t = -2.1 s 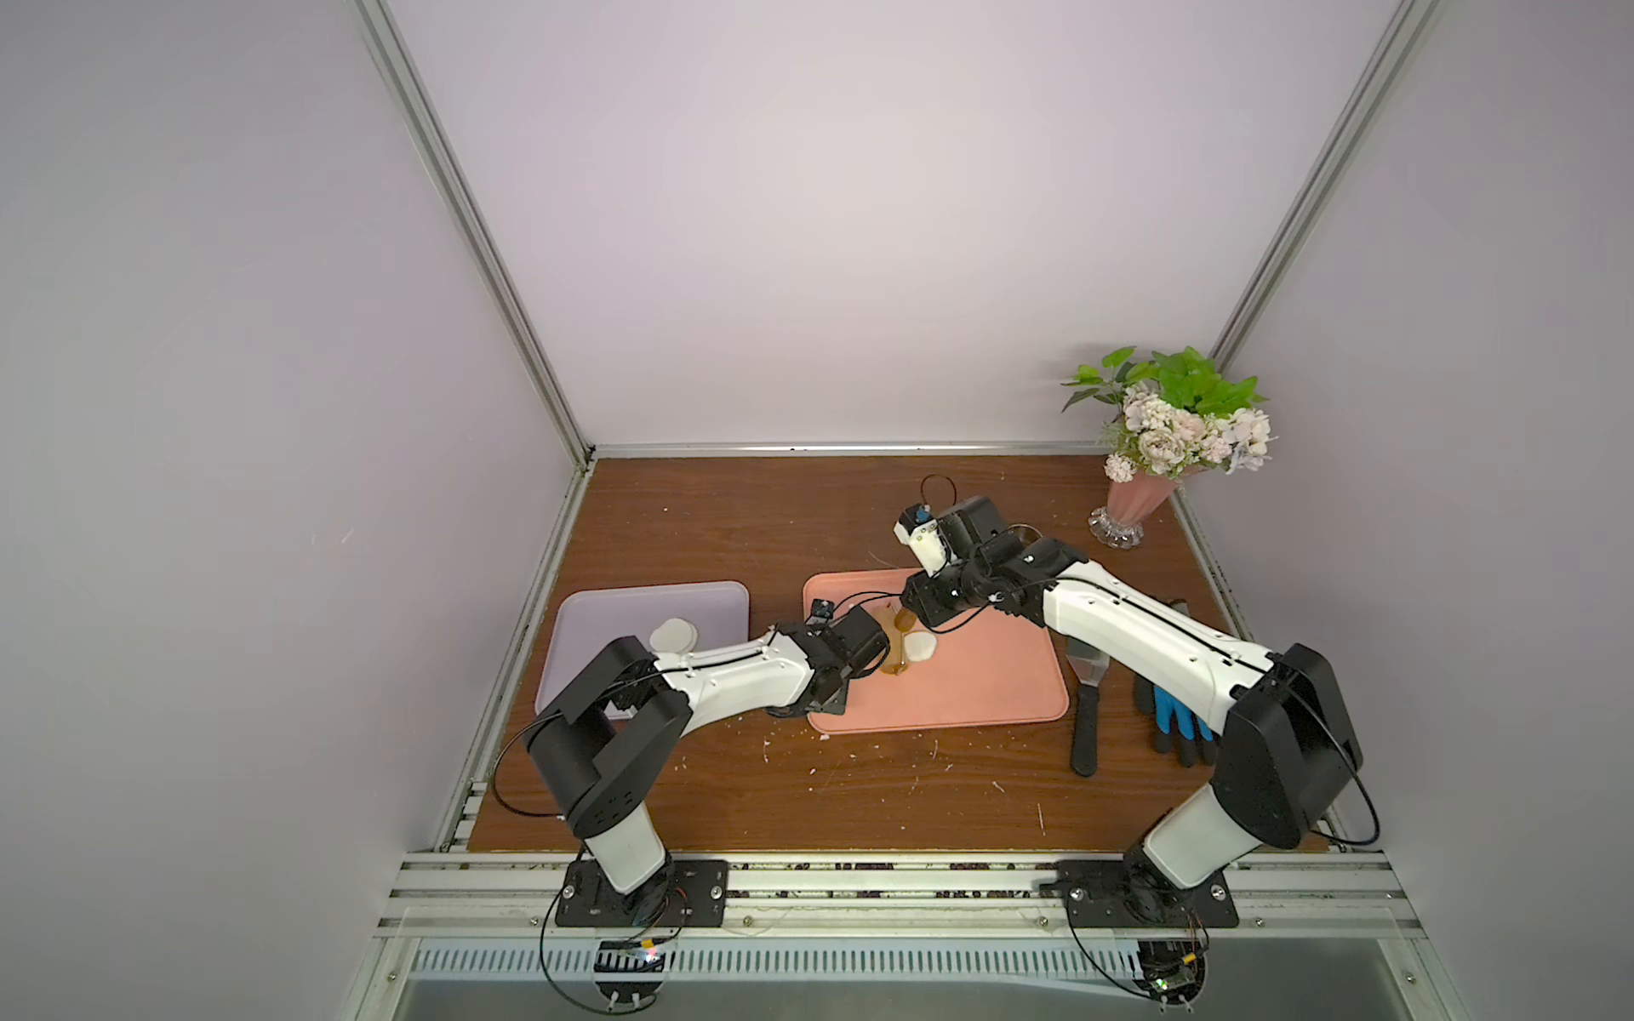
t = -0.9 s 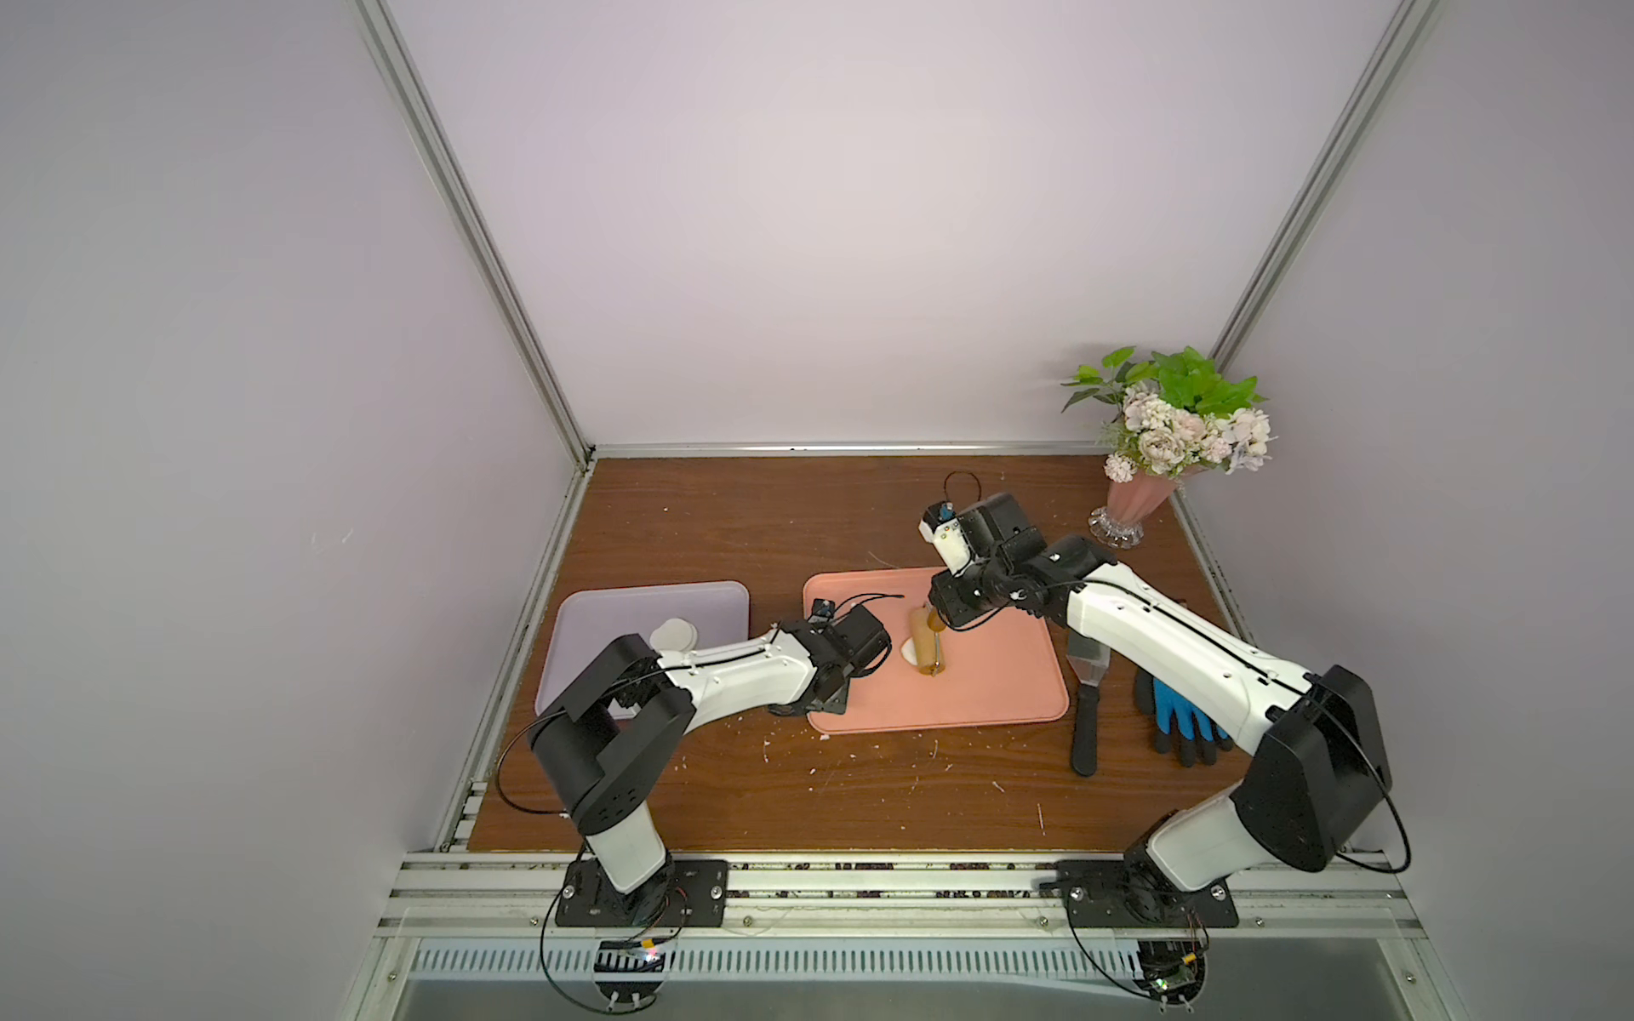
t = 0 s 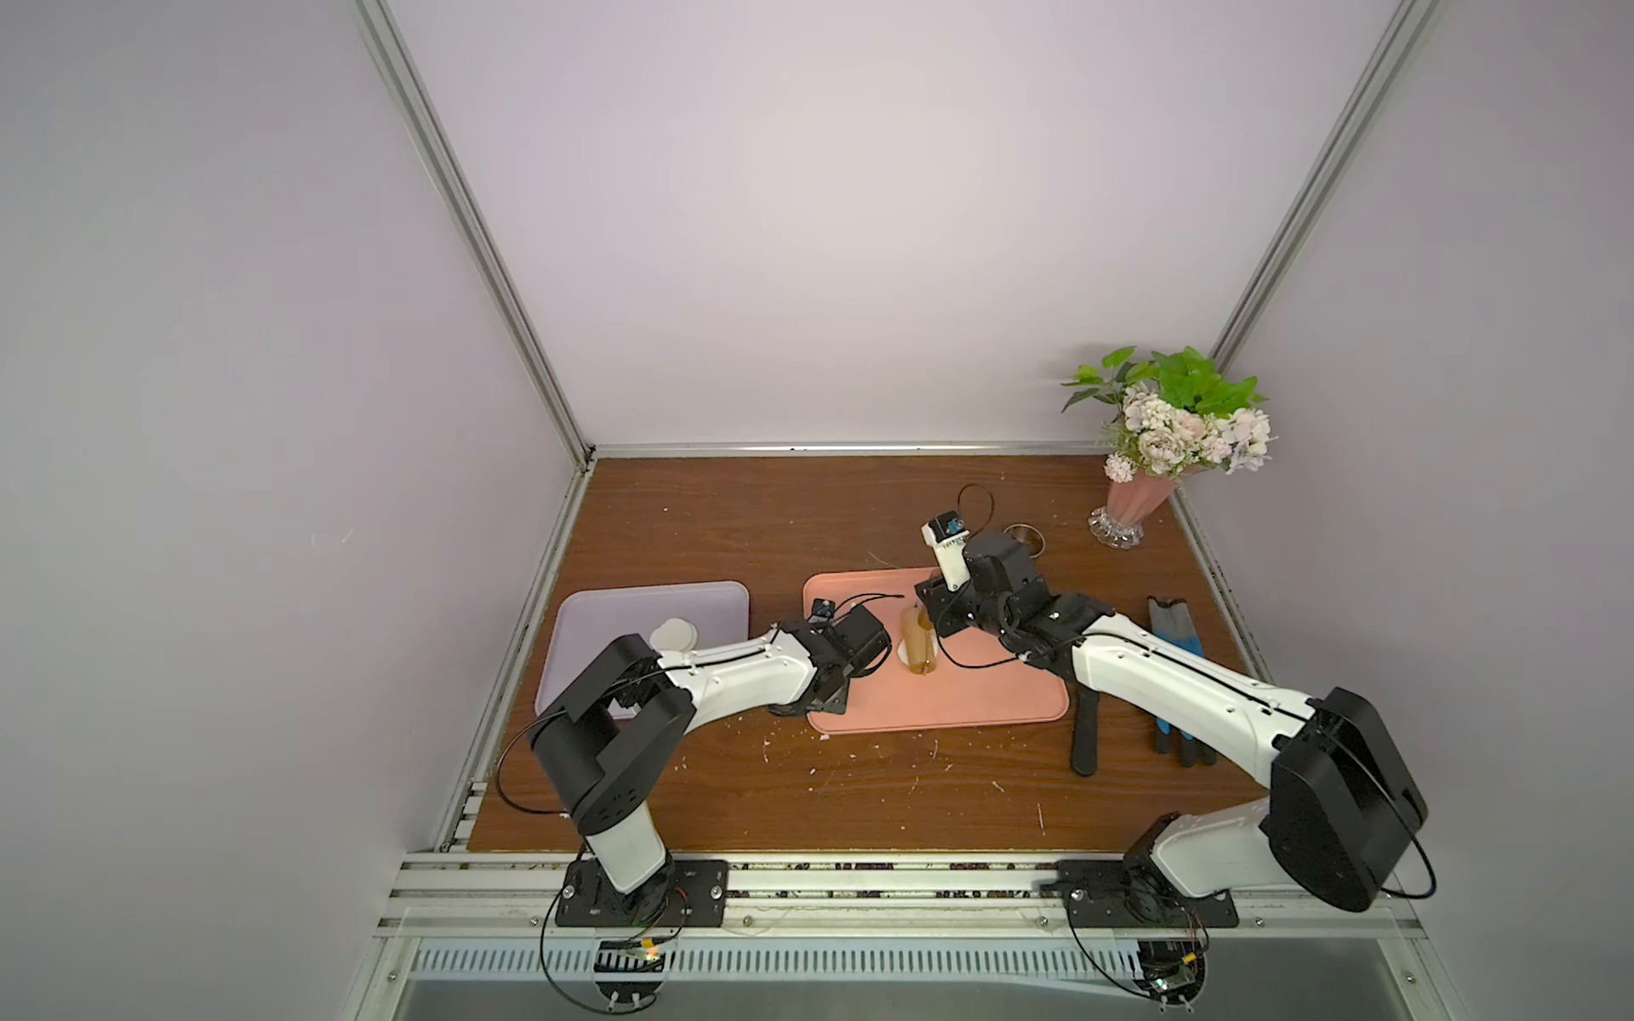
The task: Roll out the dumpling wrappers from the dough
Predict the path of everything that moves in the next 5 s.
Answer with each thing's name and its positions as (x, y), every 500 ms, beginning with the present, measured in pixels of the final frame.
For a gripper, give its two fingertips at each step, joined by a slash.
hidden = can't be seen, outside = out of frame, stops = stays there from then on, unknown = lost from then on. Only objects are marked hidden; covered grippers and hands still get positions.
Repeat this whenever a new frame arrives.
wooden dough roller: (922, 633) (917, 638) (917, 643) (934, 658) (936, 661) (935, 661) (939, 667) (945, 667) (933, 640) (927, 648) (919, 648)
robot's right gripper: (918, 609)/(933, 602) (920, 611)/(935, 605) (932, 624)/(947, 618) (948, 625)/(963, 619) (959, 614)/(975, 610) (956, 605)/(971, 601) (969, 649)/(983, 644) (966, 643)/(981, 638) (958, 600)/(973, 596) (950, 615)/(964, 611) (943, 615)/(957, 611)

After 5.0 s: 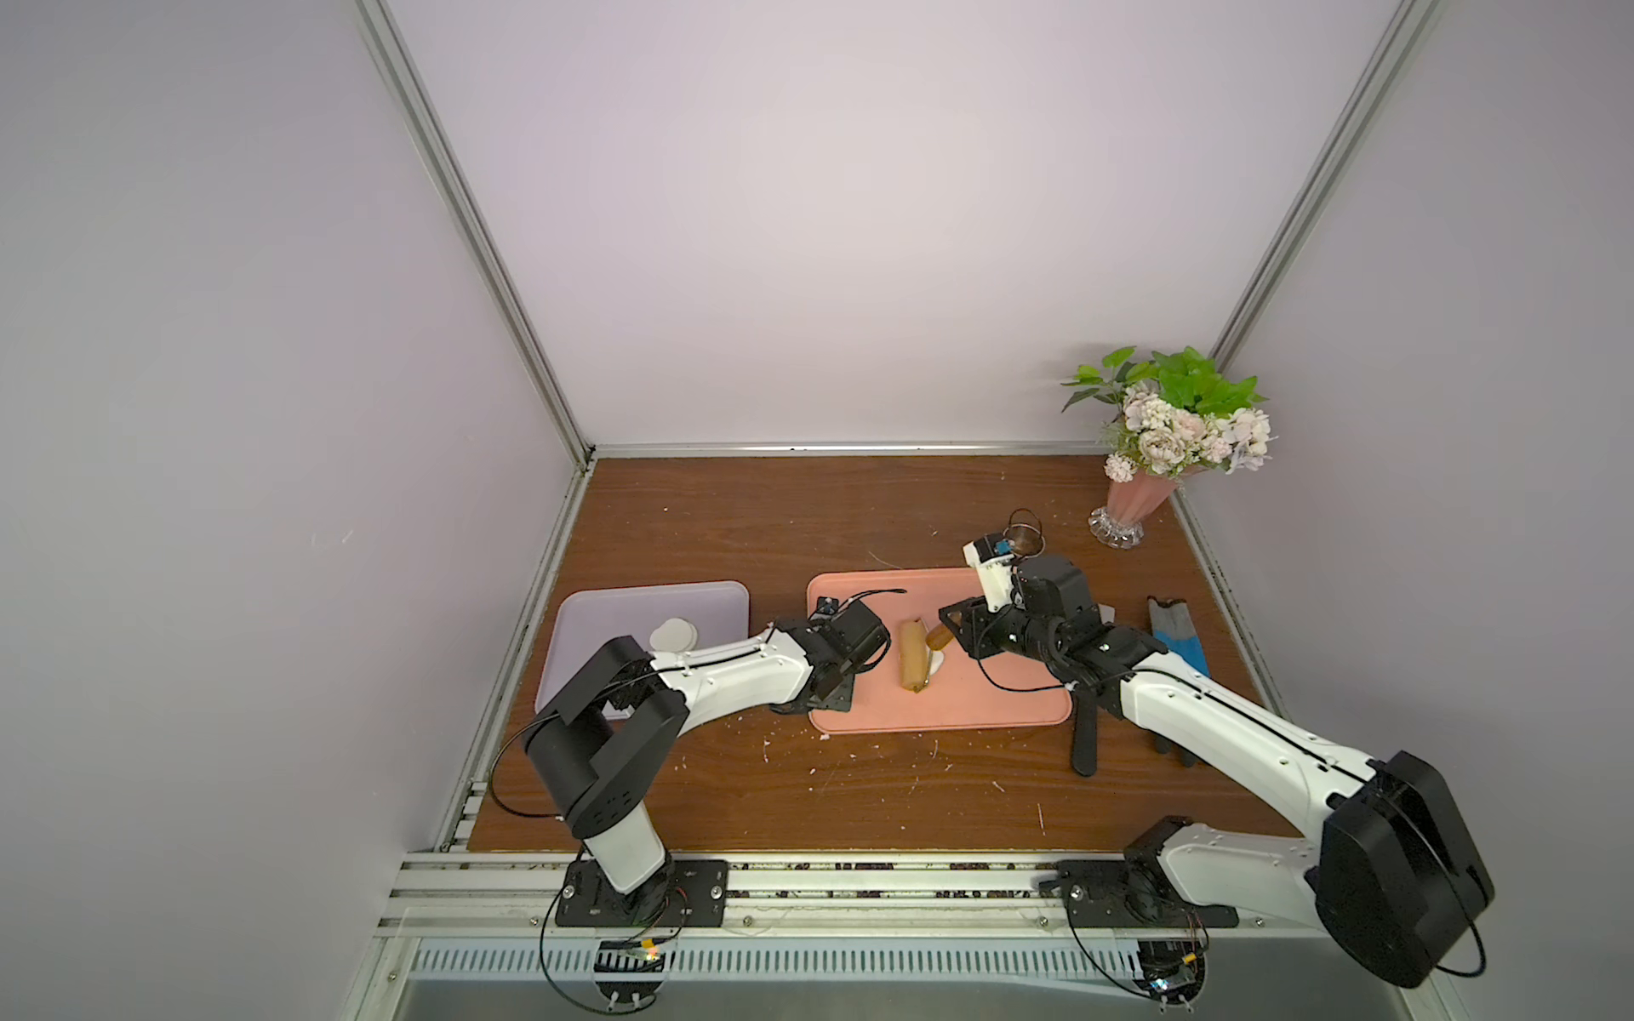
wooden dough roller: (919, 648) (909, 648) (904, 651) (927, 641) (937, 648) (964, 645) (957, 644) (927, 645) (905, 647) (912, 639) (928, 634)
robot's right gripper: (944, 615)/(957, 611) (937, 617)/(950, 613) (929, 613)/(942, 610) (948, 604)/(963, 600) (961, 615)/(977, 611) (980, 609)/(996, 604) (963, 584)/(979, 578) (936, 610)/(951, 604) (918, 614)/(932, 608) (925, 602)/(939, 597) (950, 619)/(964, 614)

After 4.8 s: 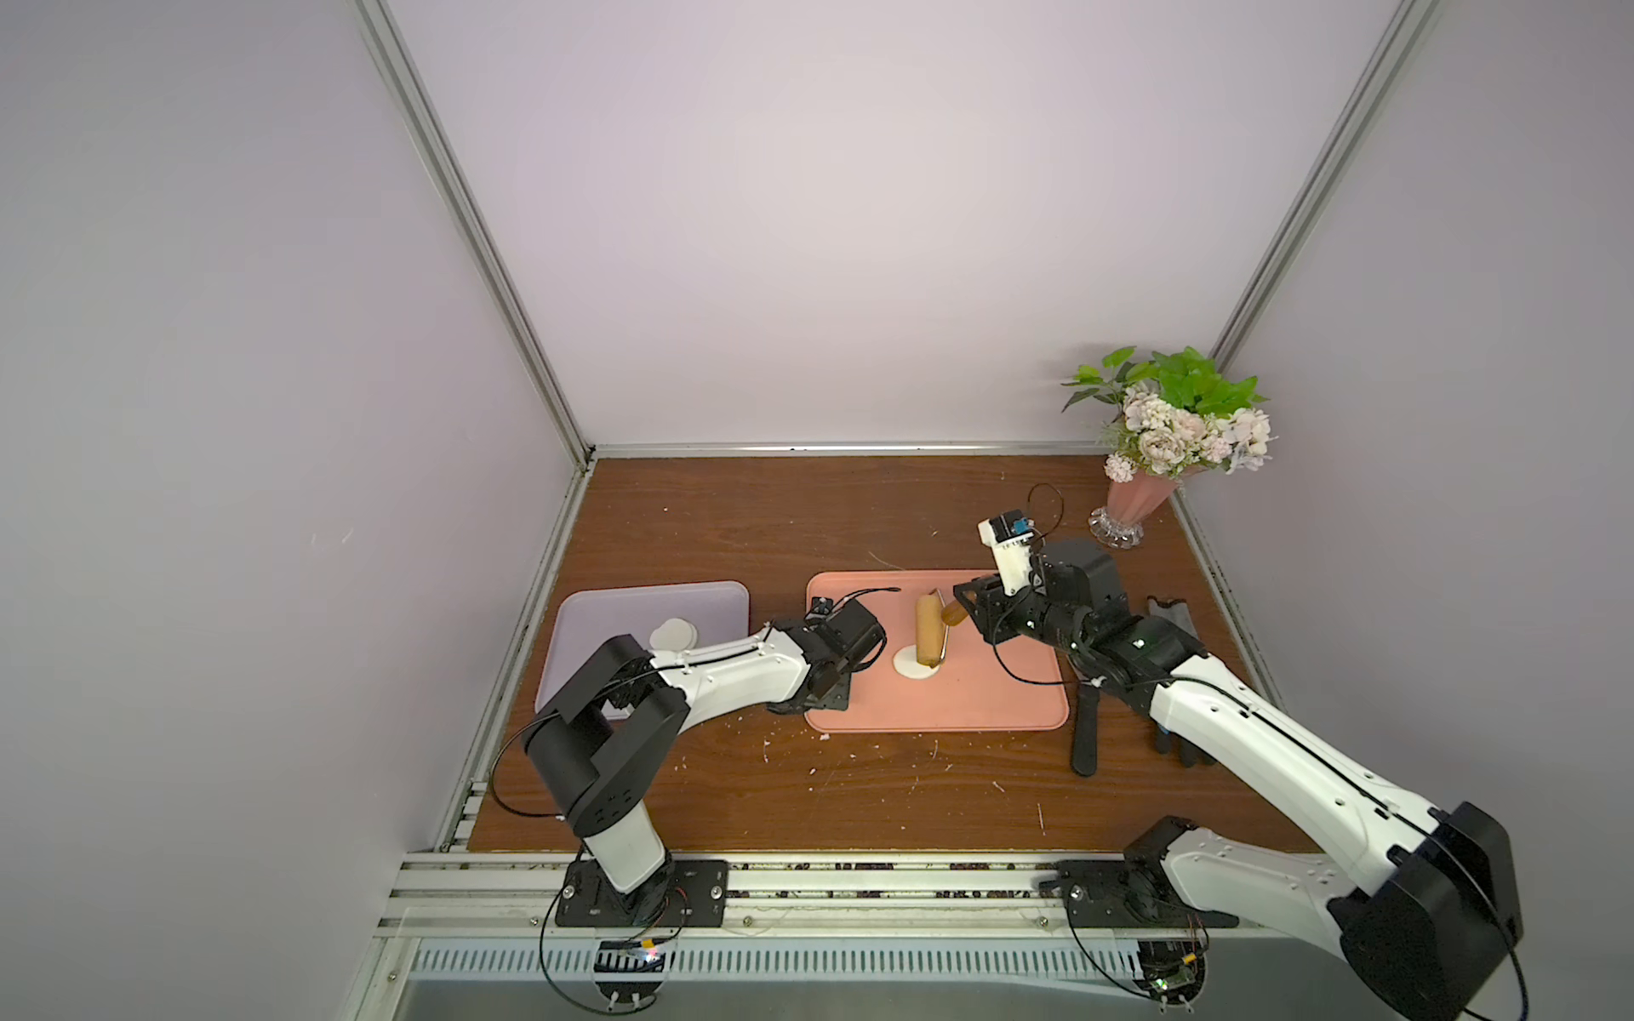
wooden dough roller: (937, 625) (914, 647) (899, 653) (921, 633) (913, 644) (895, 650) (906, 651) (922, 646) stops
robot's right gripper: (956, 590)/(971, 585) (938, 616)/(952, 611) (922, 617)/(935, 613) (941, 588)/(955, 582) (935, 611)/(949, 606) (923, 610)/(936, 605) (923, 606)/(937, 601) (936, 604)/(951, 598) stops

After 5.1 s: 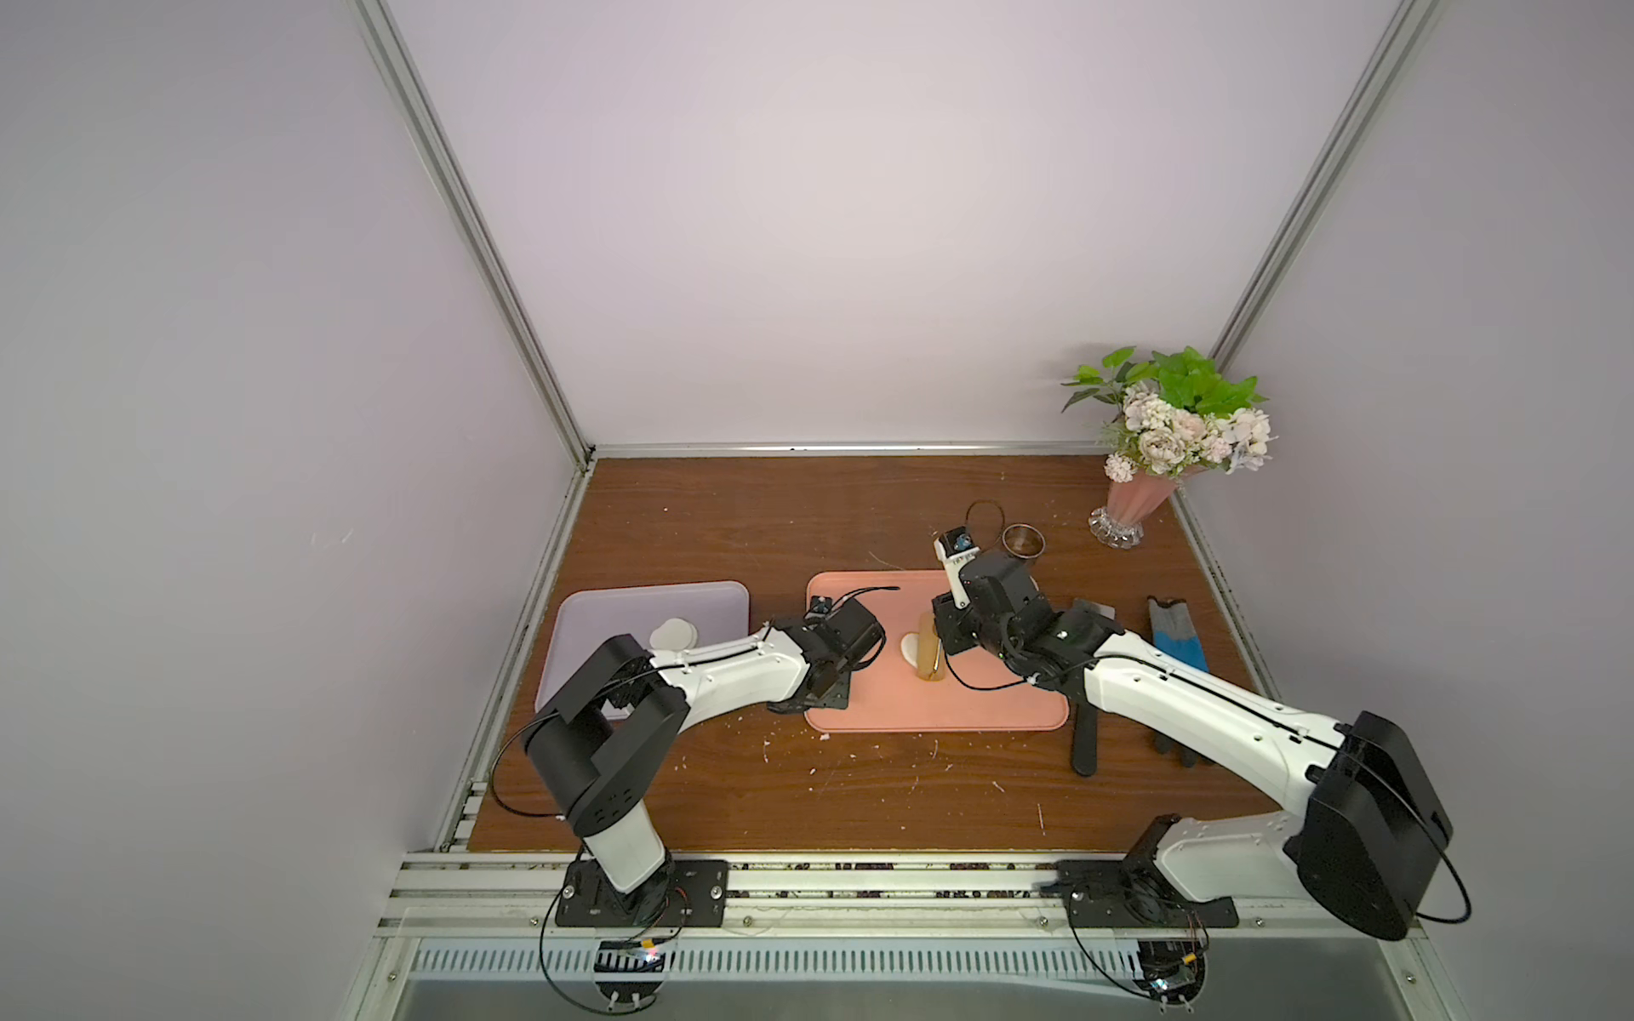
wooden dough roller: (932, 641) (963, 643) (1026, 656) (1005, 630) (1002, 633) (1003, 643) (992, 638) (981, 636) (956, 639) (928, 641) (969, 641)
flat white dough piece: (924, 648) (957, 643) (975, 641) (975, 645) stops
robot's right gripper: (947, 606)/(964, 600) (963, 603)/(980, 597) (1007, 610)/(1024, 603) (997, 575)/(1014, 568) (984, 602)/(1000, 594) (992, 597)/(1008, 590) (982, 581)/(999, 574) (963, 592)/(980, 585) (939, 596)/(955, 588) (914, 604)/(929, 597) (958, 594)/(974, 587)

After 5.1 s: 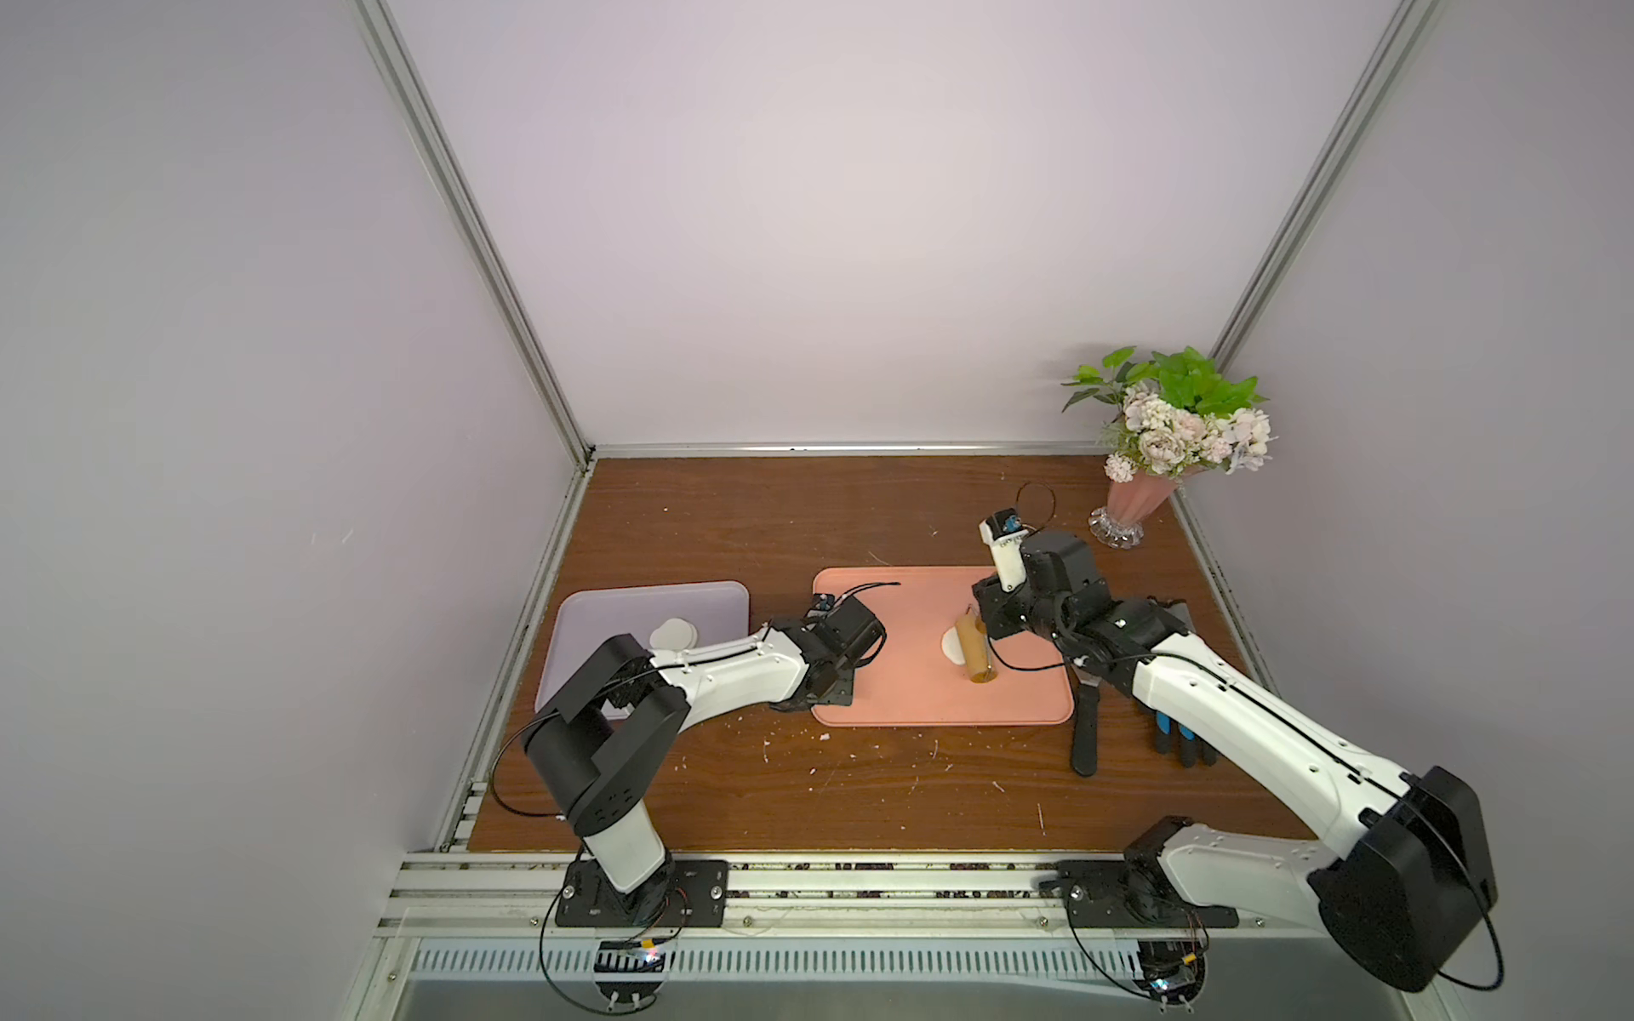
wooden dough roller: (978, 641) (975, 638) (963, 633) (965, 630) (968, 620) (951, 616) (934, 620) (923, 625) (921, 630) (954, 617) (941, 615)
flat white dough piece: (963, 646) (955, 638) (947, 630) (946, 630) (944, 630) (941, 630) (939, 630) (937, 630) (937, 630) (935, 629) (926, 623)
robot's right gripper: (975, 589)/(992, 583) (970, 594)/(986, 589) (956, 595)/(972, 590) (964, 586)/(980, 582) (962, 577)/(979, 572) (954, 566)/(970, 561) (938, 579)/(953, 574) (923, 585)/(937, 581) (927, 586)/(941, 581) (963, 571)/(978, 568) (951, 576)/(965, 572)

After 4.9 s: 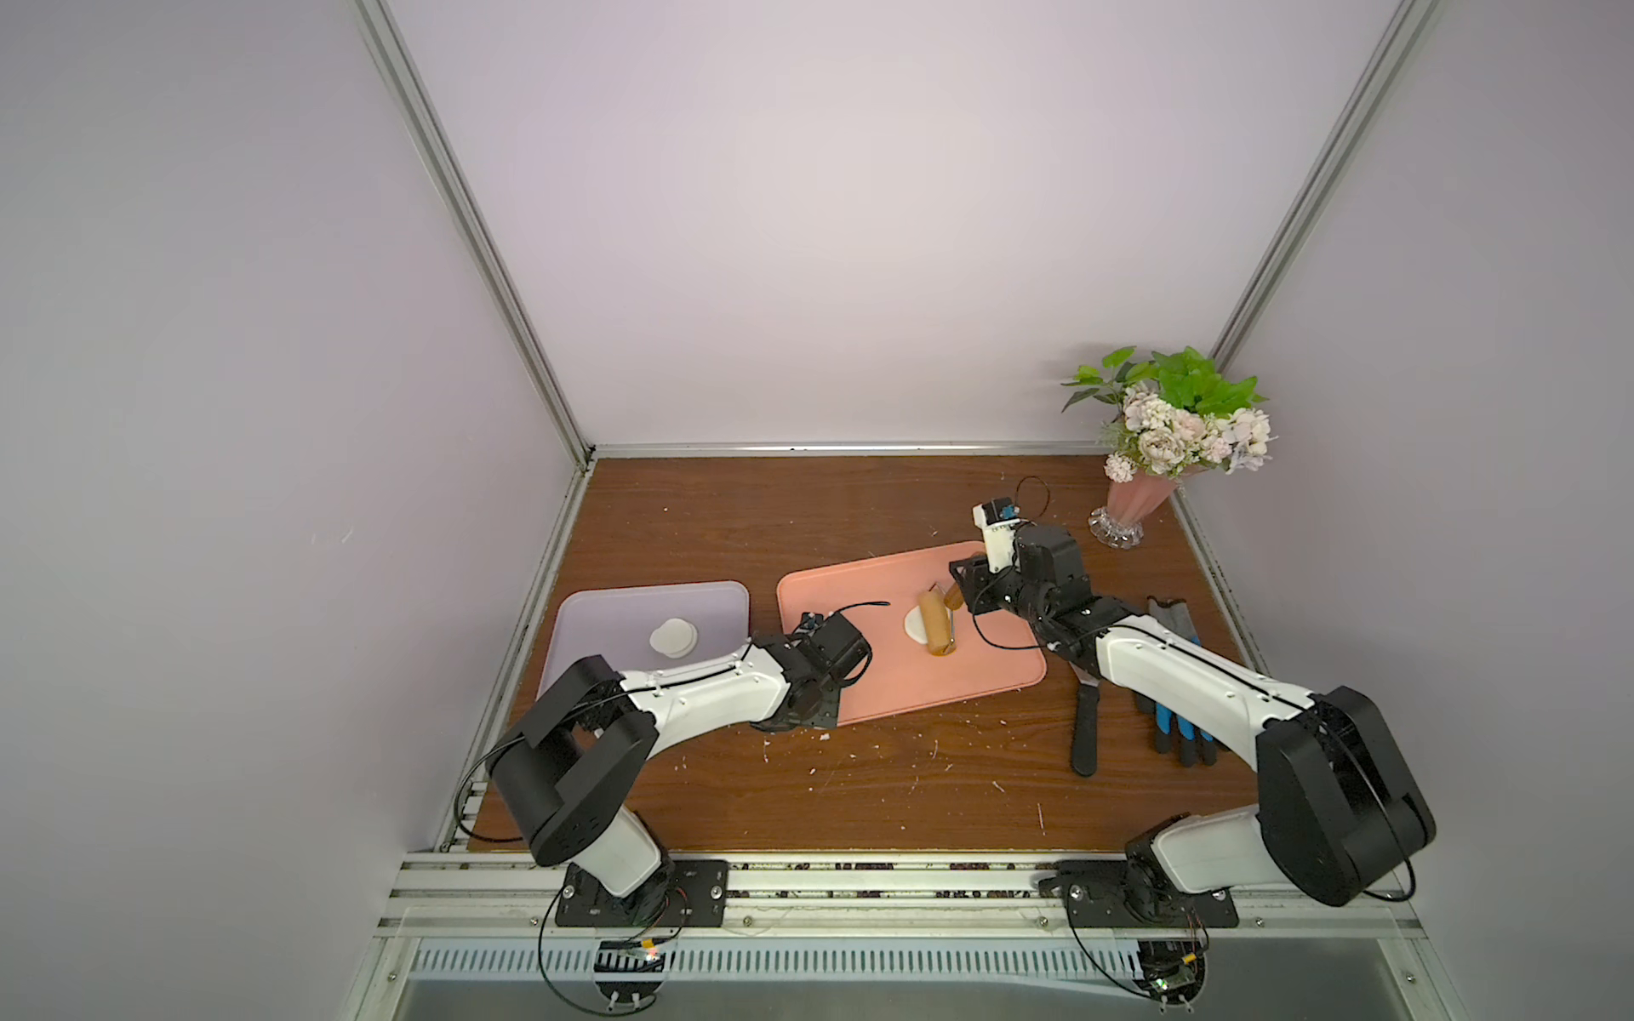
wooden dough roller: (942, 615) (937, 615) (945, 628) (956, 643) (960, 654) (955, 662) (958, 649) (967, 615) (956, 607) (939, 603) (932, 608)
robot's left gripper: (804, 708)/(804, 708) (802, 708)/(802, 708) (801, 696)/(801, 696) (815, 647)/(830, 648) (837, 658)/(849, 659) (841, 659)/(853, 660) (846, 658)/(855, 659) stops
robot's right gripper: (953, 574)/(968, 571) (945, 581)/(960, 578) (960, 596)/(975, 593) (965, 601)/(981, 598) (981, 626)/(997, 623) (977, 659)/(992, 655) (975, 647)/(991, 644) (988, 550)/(1005, 549) (970, 561)/(986, 560) (950, 565)/(965, 564) (937, 568)/(951, 567)

